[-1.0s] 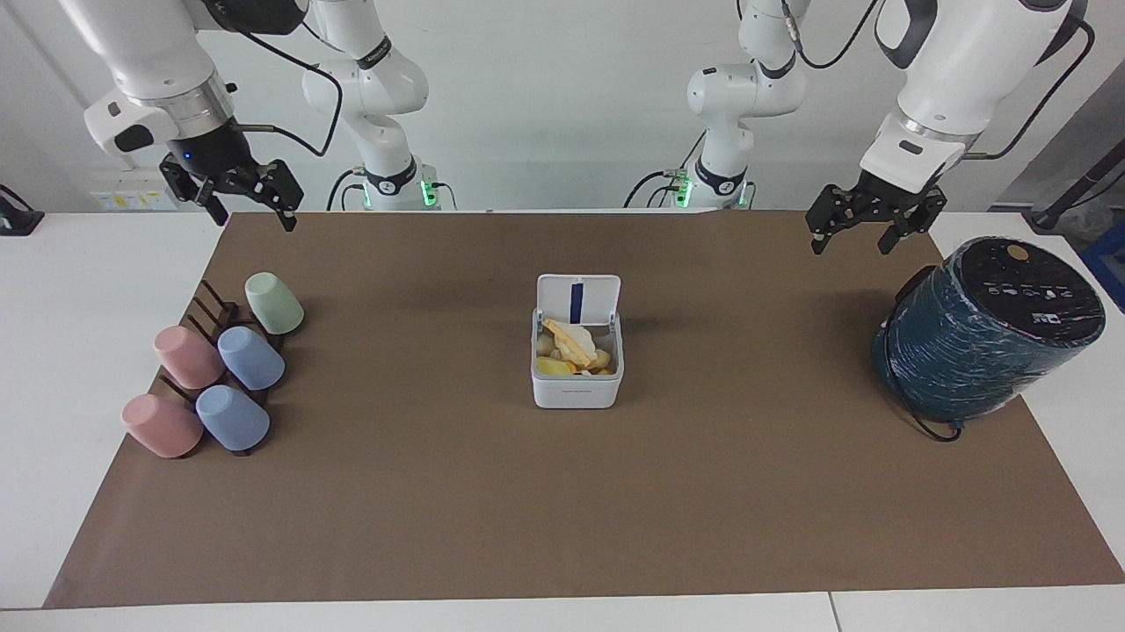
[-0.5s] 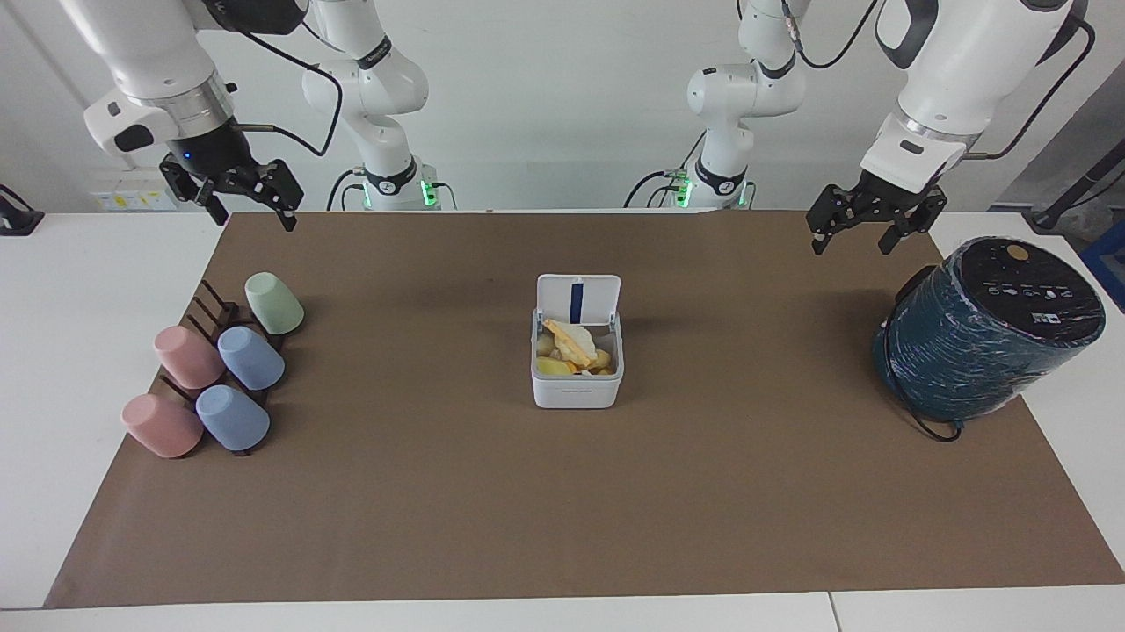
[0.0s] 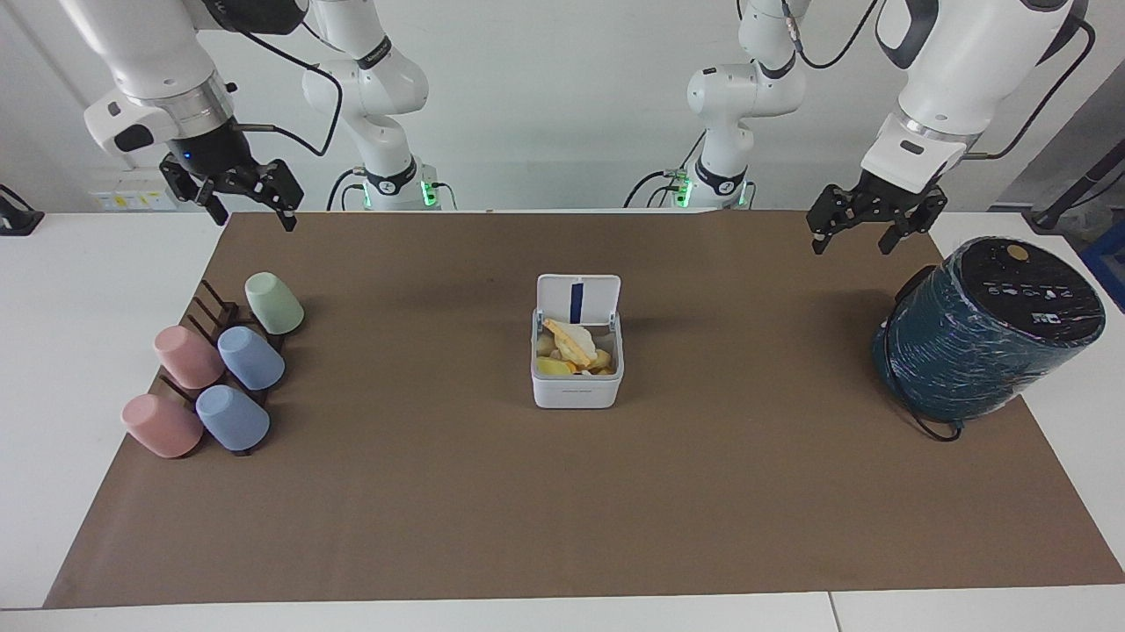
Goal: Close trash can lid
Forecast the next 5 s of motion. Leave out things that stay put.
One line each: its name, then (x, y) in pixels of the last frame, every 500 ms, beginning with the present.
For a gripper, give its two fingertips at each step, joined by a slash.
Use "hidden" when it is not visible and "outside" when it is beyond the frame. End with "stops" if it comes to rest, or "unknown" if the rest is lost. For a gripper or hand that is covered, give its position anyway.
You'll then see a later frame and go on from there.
white trash can lid: (578, 298) (578, 298) (578, 298) (578, 298) (578, 298) (578, 298) (578, 298) (578, 304) (577, 314) (577, 323) (577, 336)
robot's left gripper: (824, 248)/(887, 247) (824, 248)/(886, 247) (806, 251)/(867, 250) (754, 251)/(796, 247) (680, 247)/(681, 247) (622, 251)/(623, 251) (586, 255)/(587, 255) (580, 285)/(580, 285) (585, 317)/(586, 317) (595, 338)/(595, 338) (589, 365)/(590, 365)

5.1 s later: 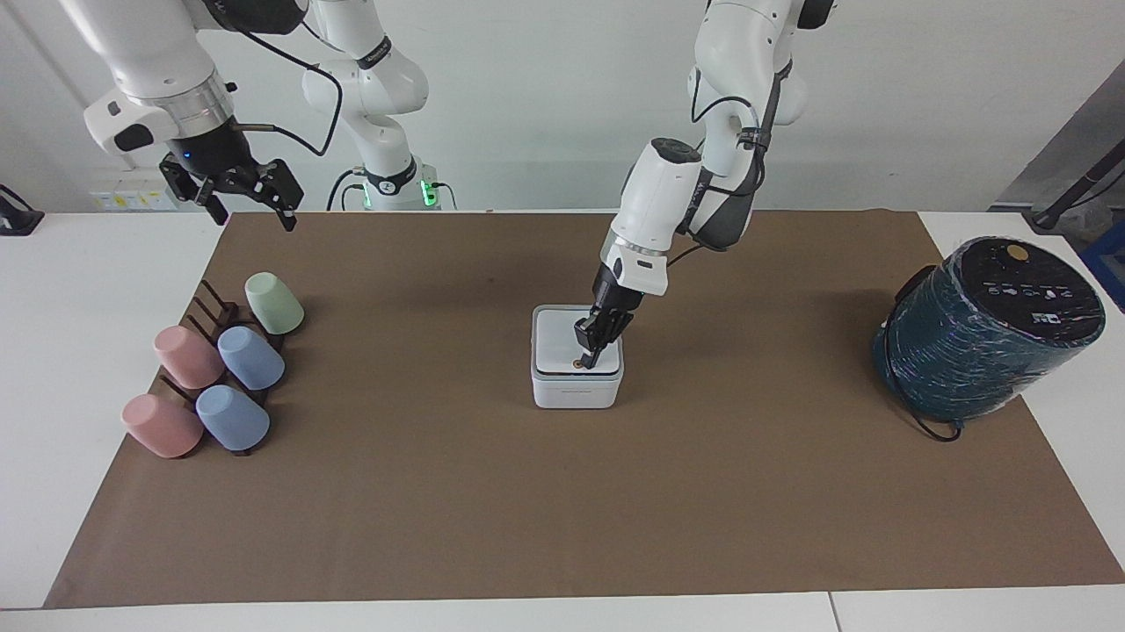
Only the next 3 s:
robot's left gripper: (589, 367)/(589, 367) (585, 377)/(585, 377) (586, 368)/(587, 368) (615, 328)/(616, 327) (747, 259)/(747, 259) (837, 233)/(838, 232) (833, 225)/(859, 224)

